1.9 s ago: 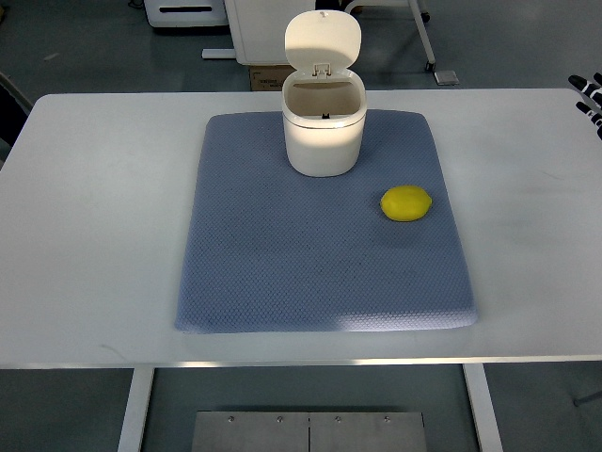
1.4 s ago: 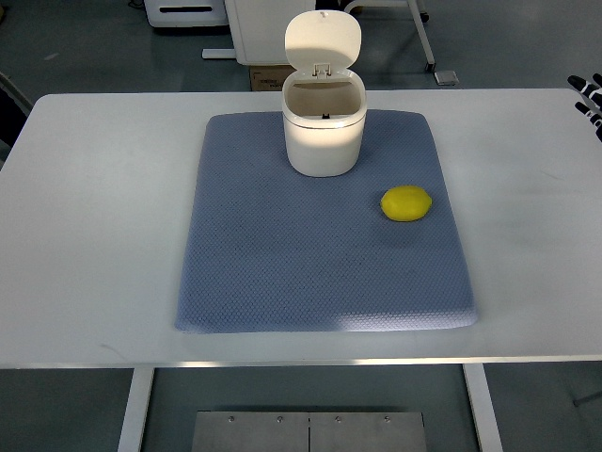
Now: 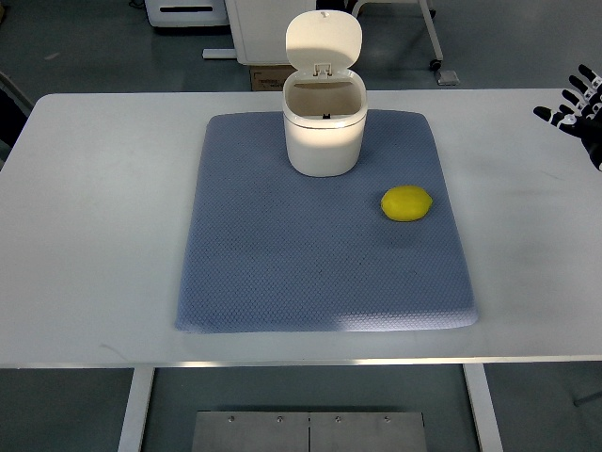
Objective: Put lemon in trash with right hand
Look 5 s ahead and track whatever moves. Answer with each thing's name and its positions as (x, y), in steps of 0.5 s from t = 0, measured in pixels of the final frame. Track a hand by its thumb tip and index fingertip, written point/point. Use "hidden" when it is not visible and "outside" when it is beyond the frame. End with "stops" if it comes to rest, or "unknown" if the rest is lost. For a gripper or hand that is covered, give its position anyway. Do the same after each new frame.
yellow lemon: (406, 203) (406, 203) (406, 203) (406, 203) (406, 203) (406, 203) (406, 203) (406, 203) (406, 203) (423, 190) (463, 149)
black and white robot hand: (535, 110)/(580, 67) (500, 144)/(530, 71) (466, 210)/(472, 124) (437, 221)/(430, 134) (425, 226)/(415, 144) (412, 231)/(401, 155) (402, 233)/(390, 166) (400, 228)/(390, 174) (399, 223)/(389, 181) (415, 207)/(407, 171) (452, 167)/(447, 129)

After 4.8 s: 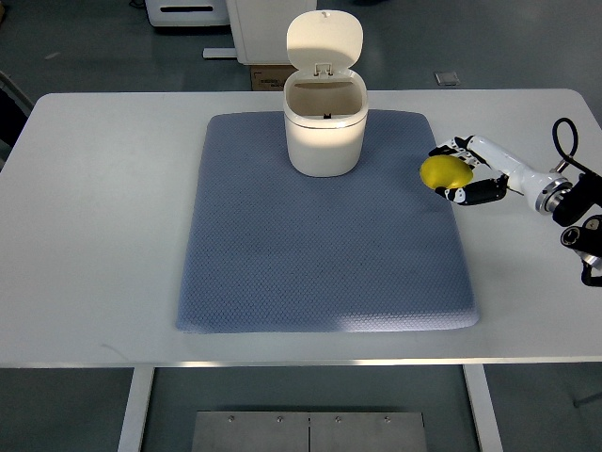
yellow lemon: (446, 173) (482, 121) (449, 85) (368, 77) (314, 71) (333, 69) hidden hidden (312, 120) stops
black and white robot hand: (436, 190)/(430, 153) (471, 140)/(466, 100) (438, 105)/(433, 64) (357, 96)/(349, 55) (304, 90)/(296, 49) (322, 87)/(317, 47) (322, 102)/(321, 33) (326, 114)/(325, 26) (350, 117)/(346, 26) (418, 102)/(429, 12) (445, 91)/(485, 27)

